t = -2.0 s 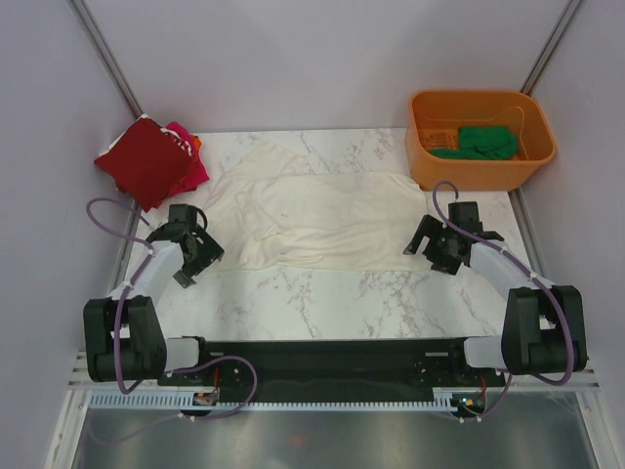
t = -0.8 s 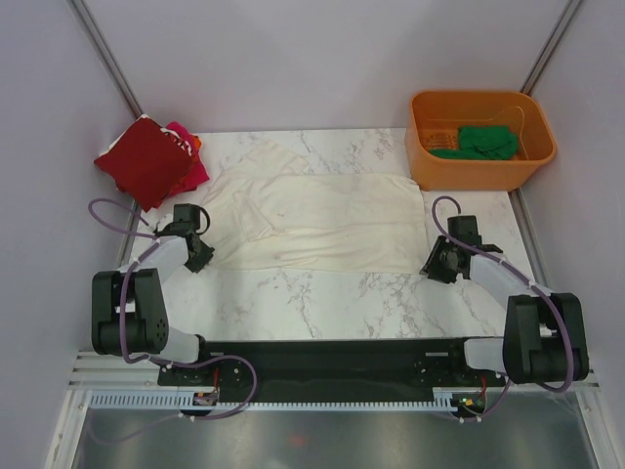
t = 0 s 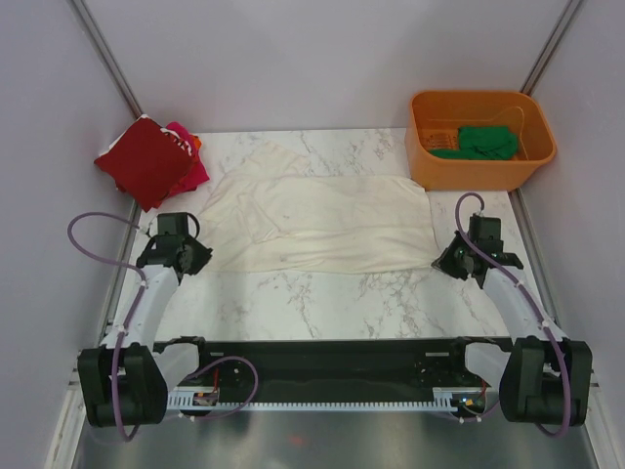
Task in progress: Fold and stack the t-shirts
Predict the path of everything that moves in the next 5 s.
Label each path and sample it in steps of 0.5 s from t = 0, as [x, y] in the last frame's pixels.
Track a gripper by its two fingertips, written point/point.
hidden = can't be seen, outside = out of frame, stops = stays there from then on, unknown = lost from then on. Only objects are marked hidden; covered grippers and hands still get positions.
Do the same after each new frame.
cream t-shirt: [315, 218] [316, 219] [316, 219] [316, 219] [318, 224] [320, 239] [320, 254] stops
robot's left gripper: [206, 259]/[208, 257] [198, 282]/[218, 260] [192, 277]/[208, 259] [198, 257]/[198, 257] [207, 251]/[207, 251] [210, 272]/[210, 272] [202, 306]/[225, 283] [210, 221]/[231, 203] [234, 155]/[252, 143] [246, 175]/[261, 164] [264, 180]/[265, 180]
robot's right gripper: [435, 264]/[435, 264] [433, 267]/[433, 267] [430, 268]/[430, 268] [430, 267]/[430, 267] [435, 263]/[435, 263] [442, 272]/[442, 272] [436, 269]/[459, 293] [411, 211]/[435, 228] [408, 208]/[433, 223] [407, 210]/[432, 223] [407, 216]/[432, 229]

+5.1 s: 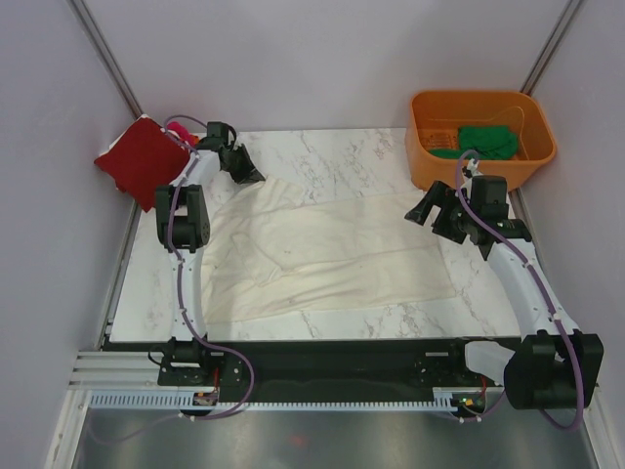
cream t-shirt: [320, 254] [320, 254] [320, 255] [319, 257] [319, 257] [307, 259] [307, 258] [307, 258] [307, 257] [309, 242] [314, 233]
robot's left gripper: [265, 180]/[265, 180] [254, 176]/[254, 176] [234, 184]/[234, 184] [215, 189]/[215, 189] [208, 196]/[208, 196] [188, 196]/[188, 196] [188, 196]/[188, 196] [188, 197]/[188, 197] [198, 194]/[198, 194] [230, 153]/[230, 153] [237, 163]/[237, 163]
robot's right gripper: [407, 216]/[433, 229] [405, 206]/[433, 217] [406, 188]/[432, 196] [398, 185]/[421, 192] [388, 179]/[409, 185] [363, 194]/[392, 194] [355, 176]/[383, 176] [368, 180]/[381, 181] [375, 179]/[375, 179] [404, 162]/[404, 162] [410, 158]/[410, 158]

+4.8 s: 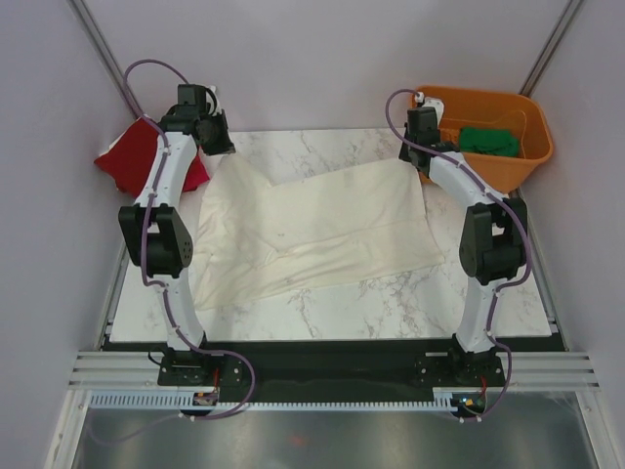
cream t-shirt: [312, 229] [316, 239] [318, 247] [320, 255] [318, 261] [316, 263] [316, 263] [316, 263] [317, 257] [315, 247] [307, 253]
robot's left gripper: [234, 150]/[234, 150] [229, 190]/[229, 190] [219, 218]/[219, 218] [217, 249]/[217, 249] [222, 266]/[222, 266] [229, 258]/[237, 255] [209, 279]/[233, 271] [202, 288]/[231, 276] [226, 271]/[226, 271] [271, 187]/[271, 187] [287, 166]/[312, 164]
robot's right gripper: [412, 152]/[412, 152] [415, 172]/[415, 172] [425, 187]/[425, 187] [430, 214]/[430, 214] [427, 231]/[448, 238] [424, 231]/[455, 242] [411, 212]/[443, 219] [396, 224]/[426, 227] [408, 228]/[408, 228] [370, 287]/[370, 287] [302, 334]/[328, 330]

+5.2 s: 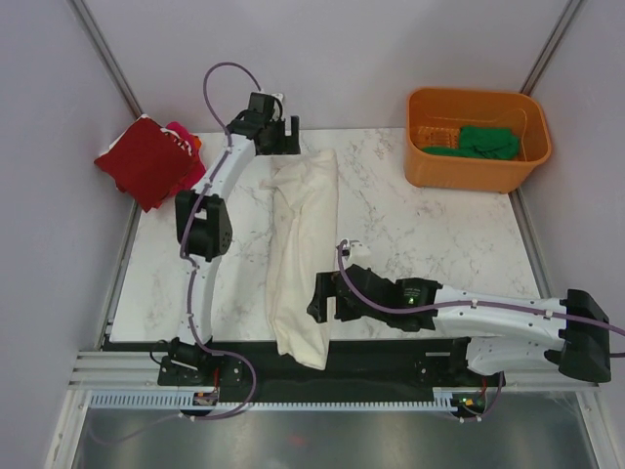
cream t-shirt: [303, 258] [303, 258] [303, 258] [303, 258] [303, 258] [303, 258] [303, 258] [303, 257] [304, 258] [306, 273] [305, 273]
robot's left gripper: [272, 152]/[299, 152] [252, 191]/[270, 185] [264, 186]/[267, 185] [269, 172]/[269, 172] [298, 149]/[322, 155] [261, 191]/[291, 193] [252, 318]/[283, 315] [254, 327]/[282, 319] [255, 329]/[282, 320] [253, 350]/[278, 345] [268, 378]/[290, 376]
robot's right gripper: [309, 309]/[340, 304] [330, 306]/[363, 300] [335, 307]/[368, 301] [335, 307]/[369, 300] [338, 307]/[372, 300] [336, 313]/[369, 305] [324, 348]/[350, 344] [311, 346]/[311, 346] [304, 327]/[309, 325] [343, 343]/[371, 337] [344, 341]/[372, 335]

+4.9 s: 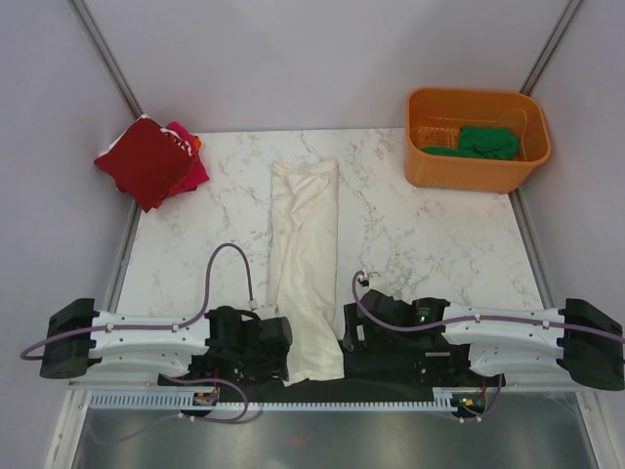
cream t-shirt: [306, 273] [305, 273] [305, 272] [305, 273] [307, 282] [309, 285] [309, 256] [307, 247] stops
robot's left gripper: [265, 378]/[288, 377] [271, 377]/[279, 376] [284, 362]/[284, 362] [286, 360]/[286, 360] [290, 362]/[290, 362] [278, 363]/[278, 363] [277, 305]/[277, 305] [277, 255]/[277, 255] [283, 195]/[310, 188] [246, 199]/[276, 195] [217, 253]/[248, 251]
robot's right gripper: [344, 342]/[372, 336] [345, 343]/[371, 336] [326, 362]/[347, 352] [320, 358]/[333, 351] [319, 384]/[319, 384] [335, 360]/[336, 360] [334, 298]/[334, 298] [333, 266]/[348, 264] [346, 223]/[367, 224] [318, 275]/[321, 274] [311, 269]/[314, 269]

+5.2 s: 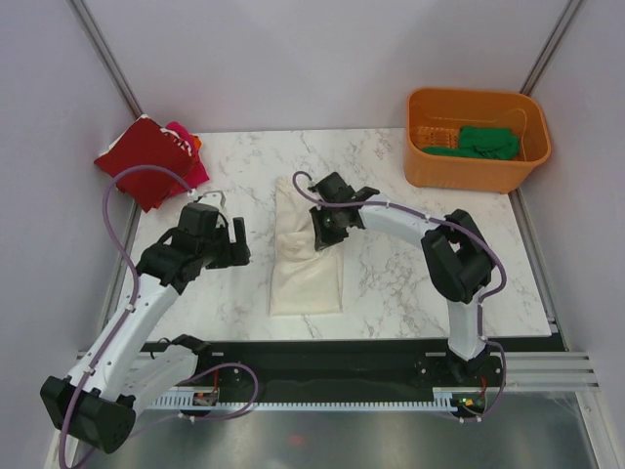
cream t-shirt: [307, 247] [307, 247] [307, 247] [308, 248] [310, 250] [313, 251] [317, 249] [317, 237] [317, 224] [317, 206] [328, 192]
robot's left gripper: [217, 255]/[248, 252] [230, 260]/[258, 256] [249, 304]/[276, 296] [259, 300]/[284, 291] [265, 316]/[288, 308] [281, 313]/[281, 313] [286, 301]/[286, 301] [290, 252]/[290, 252] [287, 210]/[287, 210] [296, 176]/[296, 176] [308, 164]/[308, 164]
robot's right gripper: [318, 247]/[321, 247] [350, 205]/[365, 204] [342, 285]/[358, 284] [331, 299]/[341, 298] [341, 307]/[341, 307] [340, 308]/[340, 308] [346, 302]/[346, 302] [350, 244]/[350, 244] [347, 212]/[347, 212] [346, 187]/[346, 187] [358, 173]/[358, 173]

